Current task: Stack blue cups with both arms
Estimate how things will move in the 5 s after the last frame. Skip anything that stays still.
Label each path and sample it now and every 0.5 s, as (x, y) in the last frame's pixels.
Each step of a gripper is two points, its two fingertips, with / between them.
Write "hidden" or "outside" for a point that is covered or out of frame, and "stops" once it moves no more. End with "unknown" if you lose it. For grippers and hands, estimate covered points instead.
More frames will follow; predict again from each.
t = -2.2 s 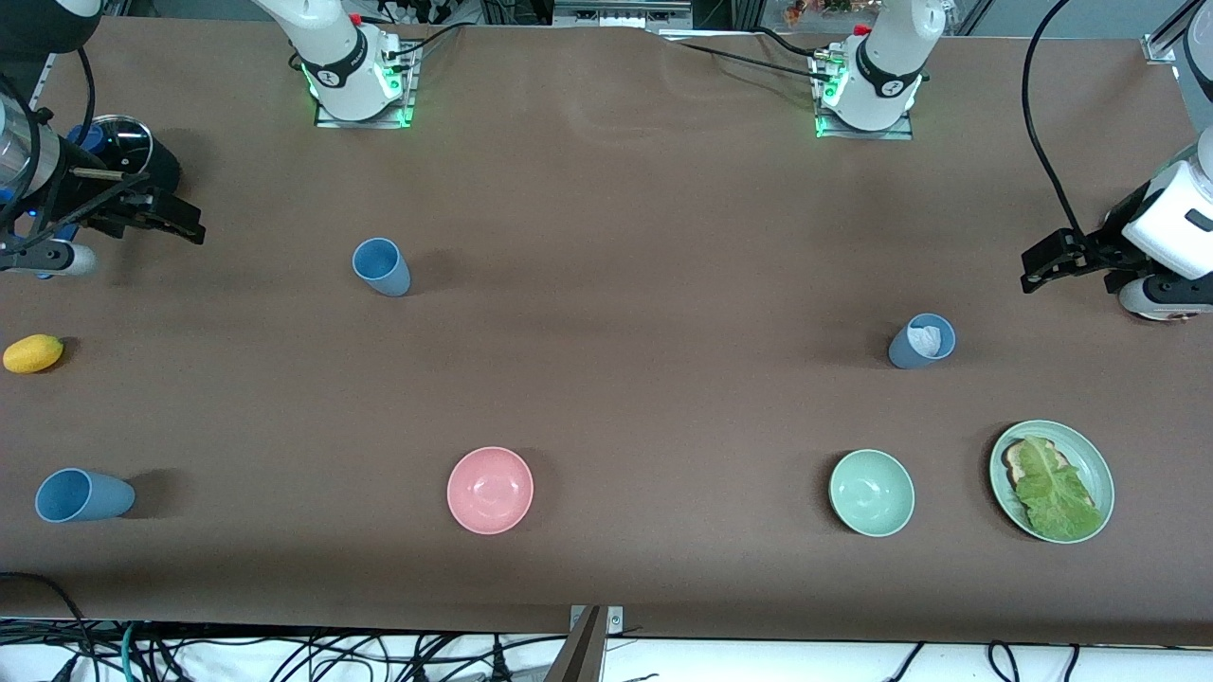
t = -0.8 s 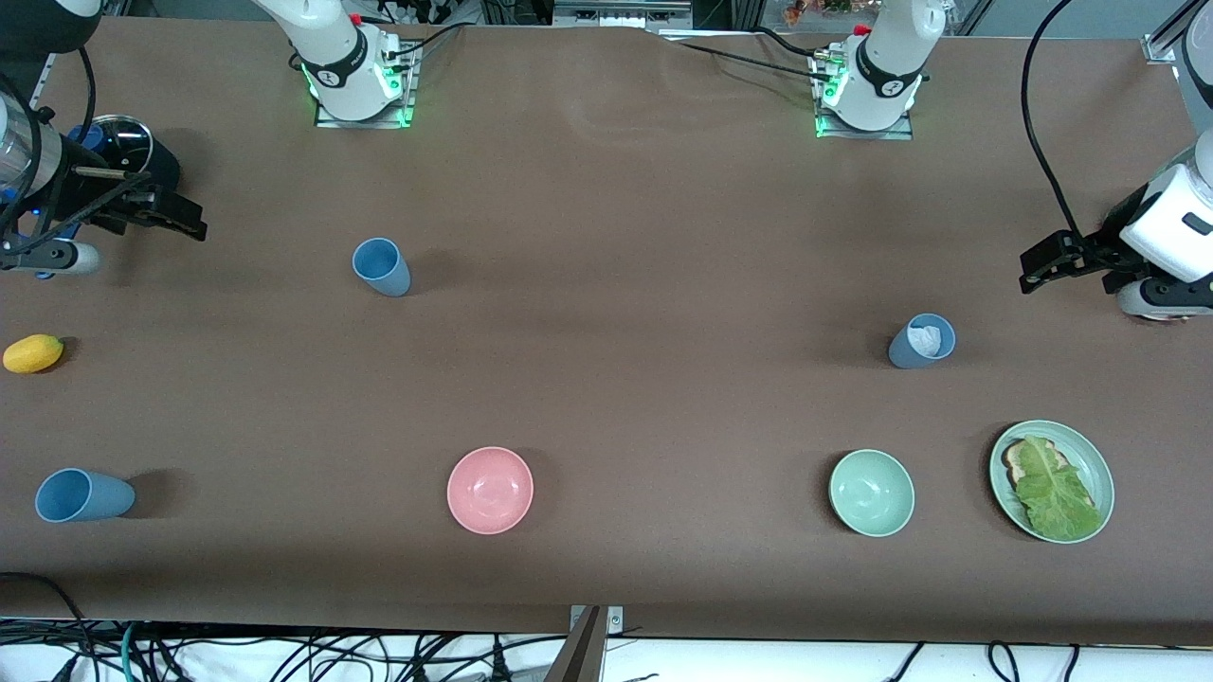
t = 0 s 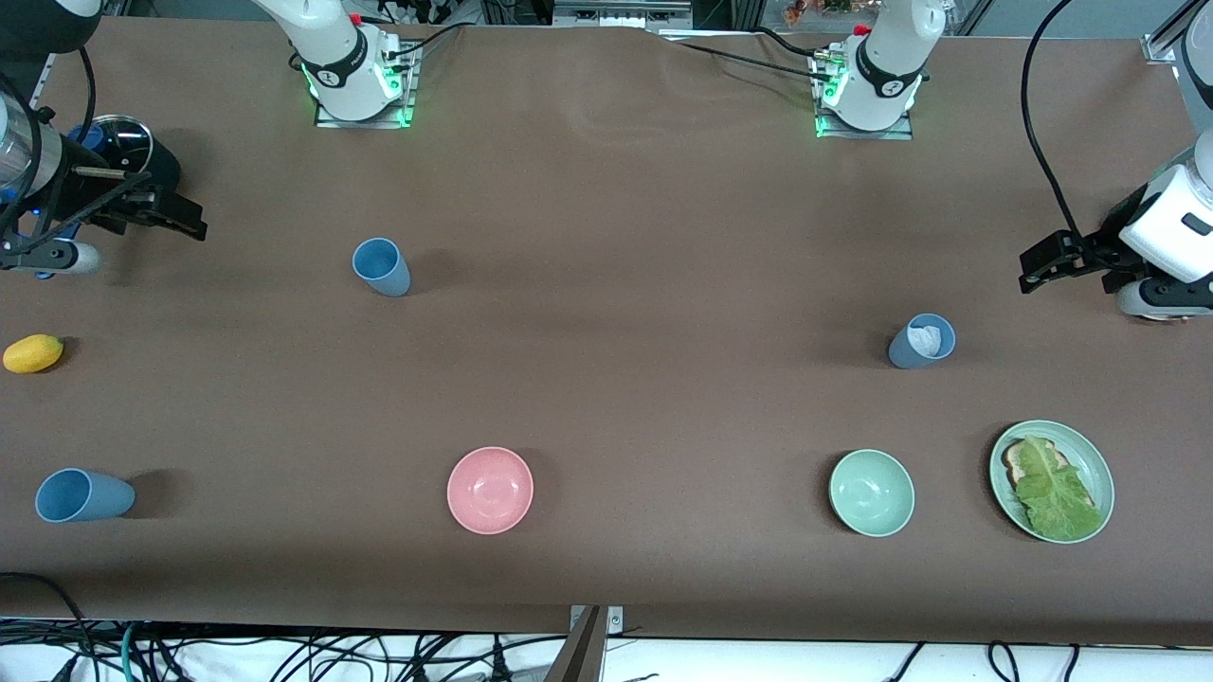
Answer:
robot's left gripper: (1025, 285)/(1102, 285) (1025, 285)/(1102, 285) (1025, 285)/(1102, 285) (1025, 285)/(1101, 285) (1025, 285)/(1101, 285) (1025, 285)/(1101, 285) (1025, 285)/(1101, 285) (1025, 285)/(1101, 285) (1020, 287)/(1095, 287) (989, 326)/(1051, 322) (945, 333)/(998, 329)

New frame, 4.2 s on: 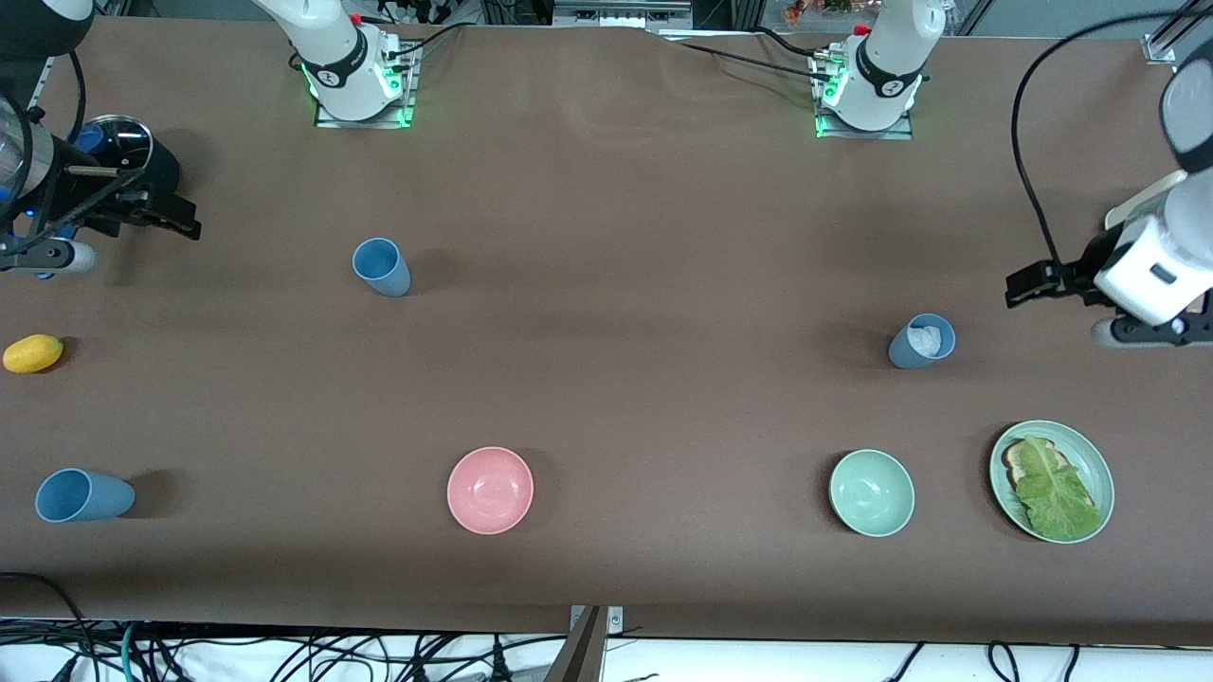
blue cup with white paper: (921, 341) (921, 341) (921, 341) (921, 341) (921, 341) (909, 347) (870, 351) (757, 327) (667, 322) (657, 331) (654, 339)
robot's left gripper: (1010, 300)/(1081, 298) (971, 337)/(1029, 332) (938, 328)/(991, 324) (933, 327)/(984, 323) (930, 328)/(963, 326) (938, 338)/(939, 338) (889, 345)/(889, 345) (772, 316)/(772, 316) (678, 309)/(679, 309) (666, 330)/(672, 327) (656, 344)/(693, 323)
robot's right gripper: (122, 230)/(196, 233) (126, 238)/(198, 239) (162, 245)/(230, 243) (244, 269)/(303, 263) (291, 272)/(345, 264) (312, 268)/(363, 259) (323, 271)/(369, 263) (337, 271)/(371, 264) (349, 270)/(362, 267) (354, 269)/(357, 269) (333, 271)/(336, 271)

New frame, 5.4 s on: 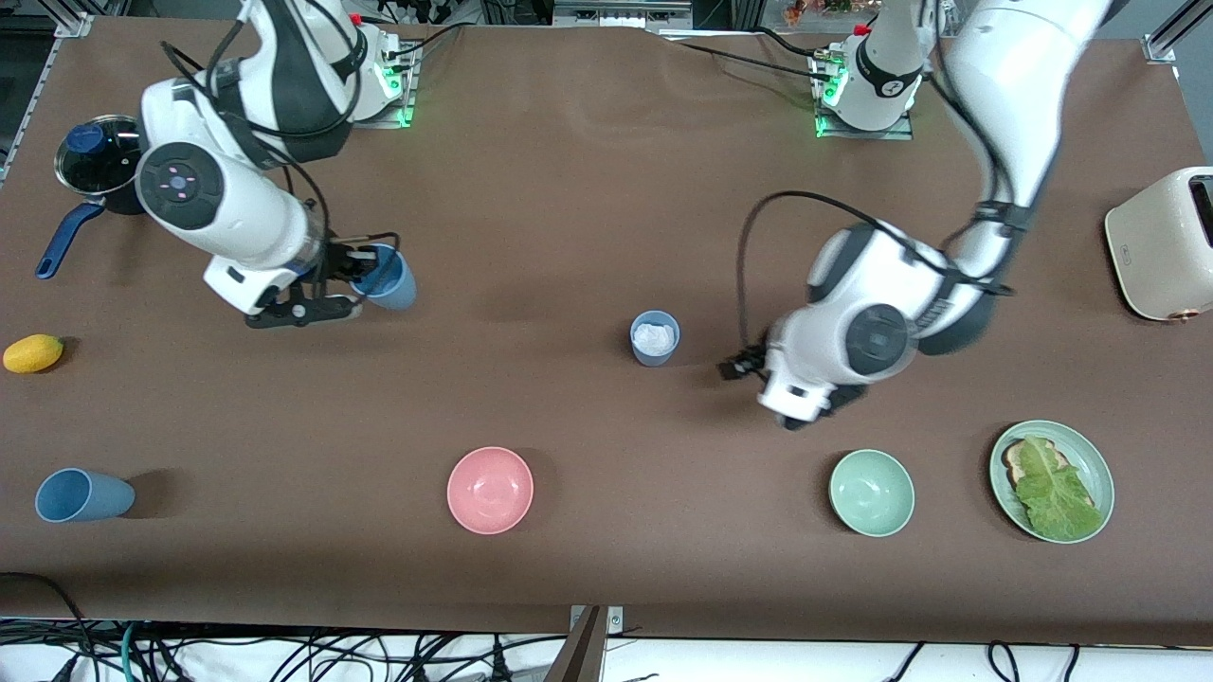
empty blue cup: (385, 277) (507, 281) (590, 294) (665, 306) (661, 307) (658, 314) (658, 323) stops
robot's left gripper: (728, 363)/(777, 339) (894, 408)/(946, 389) (990, 392)/(1046, 383) (1022, 366)/(1086, 361) (1028, 347)/(1097, 339) (1051, 285)/(1124, 277) (1043, 277)/(1117, 270) stops
robot's right gripper: (351, 278)/(354, 277) (479, 276)/(482, 276) (618, 262)/(620, 263) (640, 294)/(643, 295) (632, 292)/(634, 293) (633, 299)/(636, 299) (634, 303)/(637, 304) (619, 301)/(652, 308) (548, 320)/(607, 333) (385, 332)/(451, 346) (244, 281)/(312, 289)

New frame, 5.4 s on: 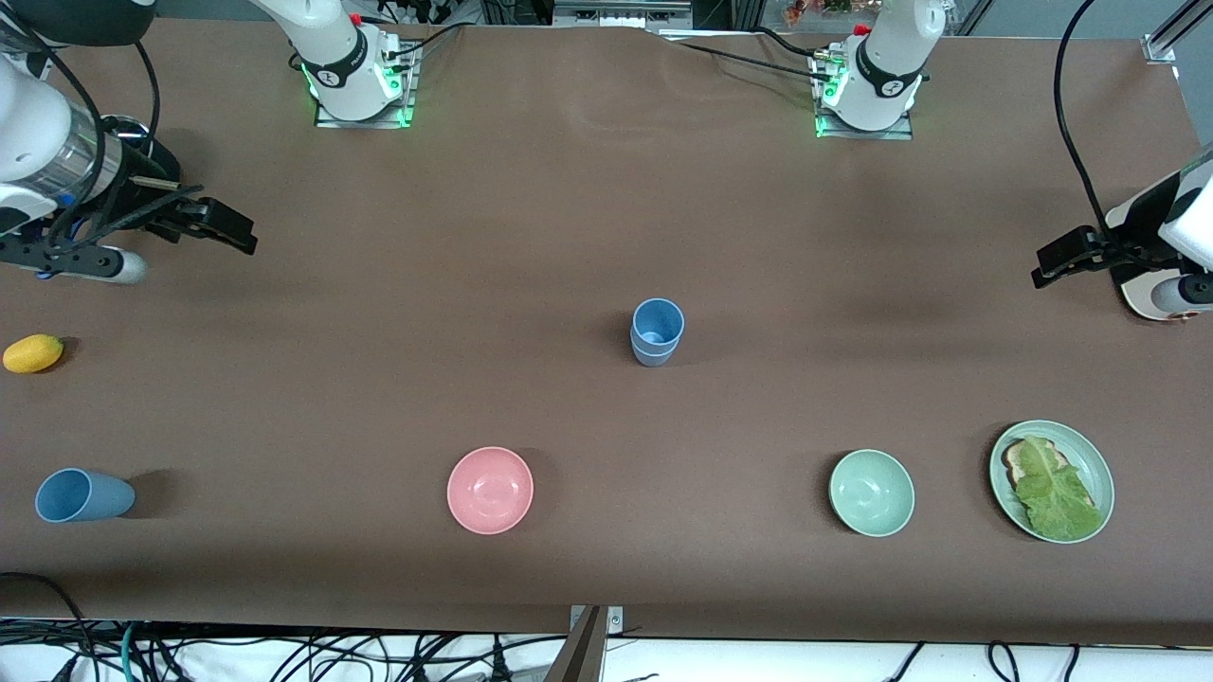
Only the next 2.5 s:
robot's right gripper: (181, 237)/(249, 248) (147, 233)/(213, 244) (149, 226)/(217, 232) (142, 223)/(213, 227) stops

